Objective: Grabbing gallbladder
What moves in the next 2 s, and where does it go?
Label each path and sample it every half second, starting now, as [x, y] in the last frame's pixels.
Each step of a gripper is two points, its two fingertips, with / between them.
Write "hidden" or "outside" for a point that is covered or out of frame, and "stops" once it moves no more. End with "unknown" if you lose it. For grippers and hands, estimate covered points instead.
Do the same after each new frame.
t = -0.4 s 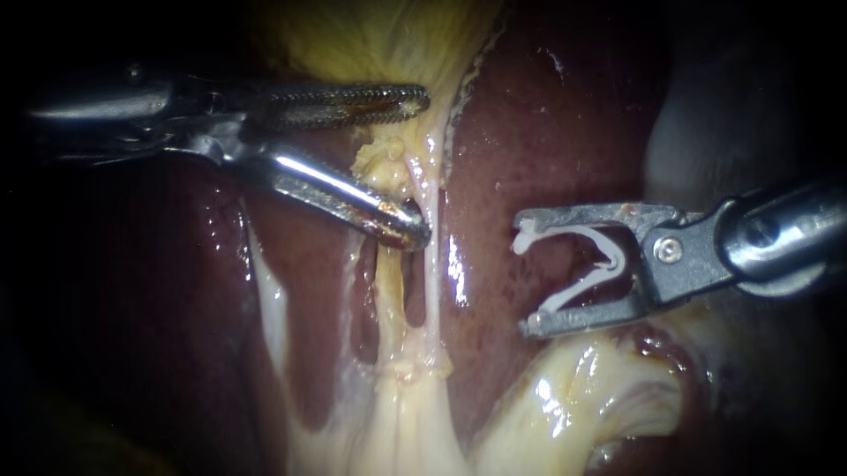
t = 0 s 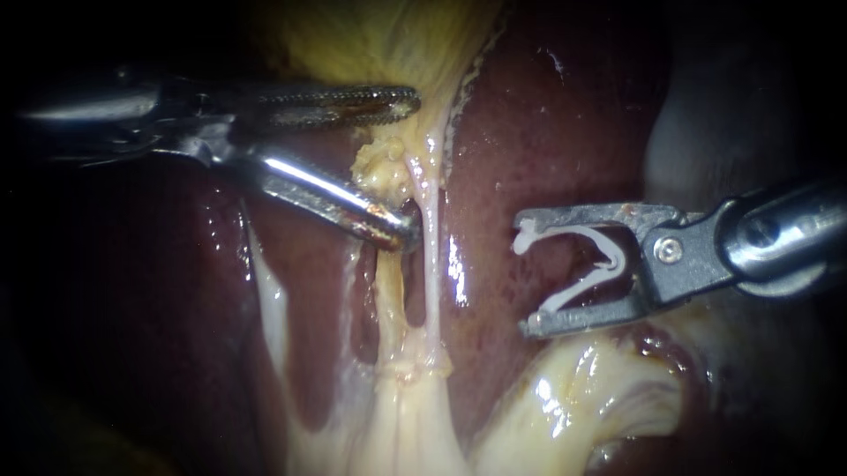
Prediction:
left gripper: [418, 100]/[412, 239] [404, 116]/[400, 239] [391, 132]/[389, 231] [382, 145]/[378, 206] [373, 159]/[367, 180]

